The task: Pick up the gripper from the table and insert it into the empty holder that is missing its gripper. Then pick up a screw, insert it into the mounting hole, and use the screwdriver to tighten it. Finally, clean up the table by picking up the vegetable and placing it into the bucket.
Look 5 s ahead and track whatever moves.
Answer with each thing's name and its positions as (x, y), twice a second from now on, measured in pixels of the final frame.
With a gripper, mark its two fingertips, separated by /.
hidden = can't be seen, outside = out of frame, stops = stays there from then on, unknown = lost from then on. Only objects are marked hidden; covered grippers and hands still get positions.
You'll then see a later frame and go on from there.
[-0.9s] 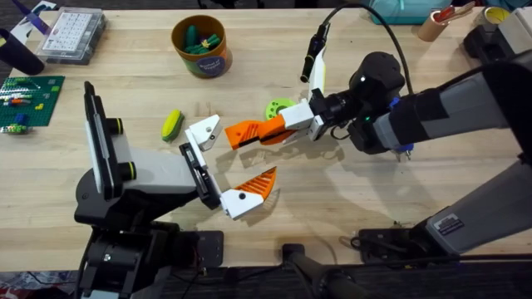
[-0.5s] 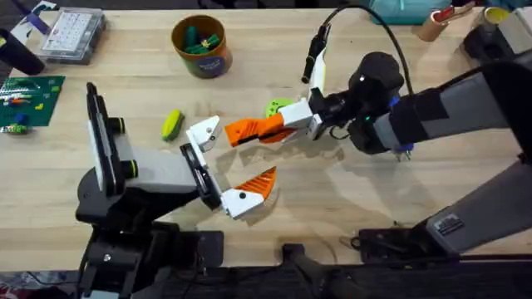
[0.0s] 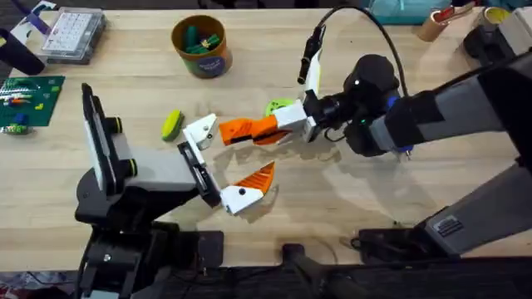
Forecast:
orange gripper finger piece: (238, 130) (236, 129) (234, 135) (232, 135) (231, 134) (231, 133) (230, 132) (227, 132) (219, 133) stops
right gripper: (250, 130)/(252, 138) (249, 129)/(251, 136) (248, 135)/(250, 142) (247, 134)/(249, 141) (246, 133)/(248, 140) (245, 132)/(247, 139) (243, 131)/(246, 138) (238, 130)/(241, 138) (228, 130)/(232, 138) (224, 129)/(229, 136) (209, 142)/(223, 139)

